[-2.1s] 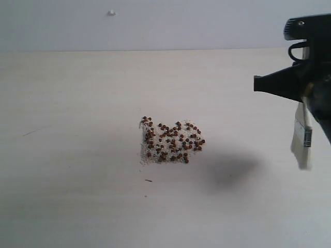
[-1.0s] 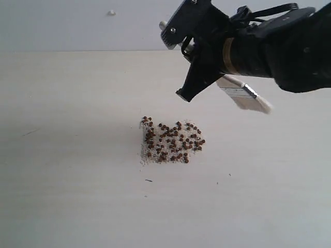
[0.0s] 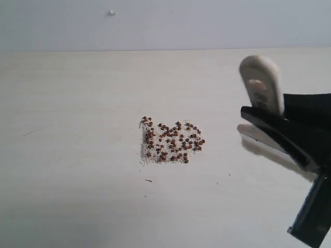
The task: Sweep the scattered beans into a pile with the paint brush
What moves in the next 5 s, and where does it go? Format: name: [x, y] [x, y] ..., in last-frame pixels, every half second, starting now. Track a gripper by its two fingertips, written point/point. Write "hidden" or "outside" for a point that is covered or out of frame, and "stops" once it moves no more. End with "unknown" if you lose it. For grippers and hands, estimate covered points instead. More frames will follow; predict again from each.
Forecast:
white paint brush: [279, 129] [286, 110] [252, 108] [209, 111] [194, 102] [186, 91] [178, 88] [179, 86] [189, 91] [185, 125] [170, 126]
brown beans with white grains: [170, 142] [170, 142] [170, 142] [170, 142] [167, 142] [165, 142] [162, 143] [161, 143] [160, 144] [159, 144] [157, 144]
robot's right gripper: [242, 107]/[248, 97] [285, 67]/[293, 63] [223, 64]/[229, 62] [197, 81]/[202, 78] [168, 78]/[173, 76] [166, 60]/[171, 59] [160, 59]/[165, 56] [140, 71]/[144, 69] [206, 61]/[212, 59] [181, 96]/[186, 94] [159, 91]/[165, 90]

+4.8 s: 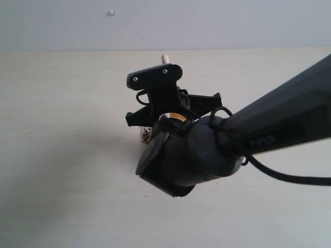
white paint brush: [175, 127] [163, 124] [185, 121] [178, 120] [170, 118] [164, 116] [160, 116] [156, 116] [152, 113] [149, 99] [146, 85]
robot's right gripper: [172, 94]/[177, 92] [157, 90]/[163, 89] [178, 85]/[184, 83] [159, 95]/[164, 95] [166, 71]/[172, 69] [152, 77]/[157, 76] [145, 68]/[150, 66] [152, 66]/[157, 63] [136, 79]/[141, 77] [86, 37]/[90, 32] [113, 68]/[113, 62]

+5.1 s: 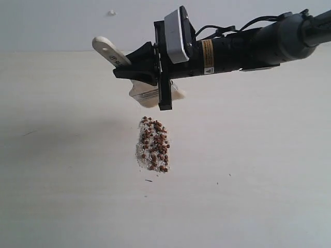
white paint brush: [145, 82] [140, 89] [141, 97] [144, 102] [145, 94] [157, 76] [177, 72] [170, 100] [156, 109] [161, 96] [171, 100]
robot's right gripper: [113, 72]/[113, 66] [112, 80]/[112, 75] [113, 87]/[113, 83] [113, 92]/[114, 89] [111, 77]/[111, 73] [124, 60]/[125, 56] [153, 50]/[157, 46] [142, 77]/[146, 73] [132, 83]/[136, 80] [129, 81]/[133, 78] [149, 77]/[154, 73]

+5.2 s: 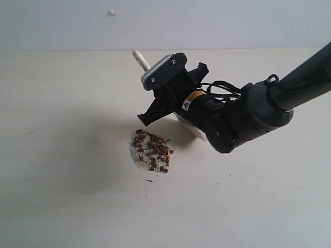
white paint brush: [177, 106] [170, 107] [158, 86] [126, 94] [116, 112] [106, 129] [109, 127] [113, 125] [116, 122] [116, 104] [139, 72]
robot's right gripper: [151, 82]/[155, 79] [143, 88]/[147, 85] [115, 55]/[120, 51] [93, 99]/[92, 91] [96, 114]/[94, 107] [73, 135]/[71, 129] [70, 114]/[69, 107] [82, 119]/[82, 114] [86, 132]/[84, 126] [75, 98]/[74, 92] [83, 44]/[85, 40]

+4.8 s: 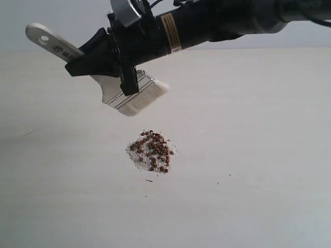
white paint brush: [113, 81] [179, 58] [219, 86] [217, 112] [218, 122] [215, 142] [215, 149] [213, 145] [206, 141] stops
robot's right gripper: [67, 65]/[68, 60] [141, 20]/[146, 19] [212, 55]/[217, 57] [187, 78]/[191, 80] [207, 83]/[211, 85] [189, 112]/[193, 115] [191, 118]/[194, 120] [200, 101]/[210, 107] [189, 108]/[199, 113] [210, 69]/[211, 70] [315, 52]/[315, 52]

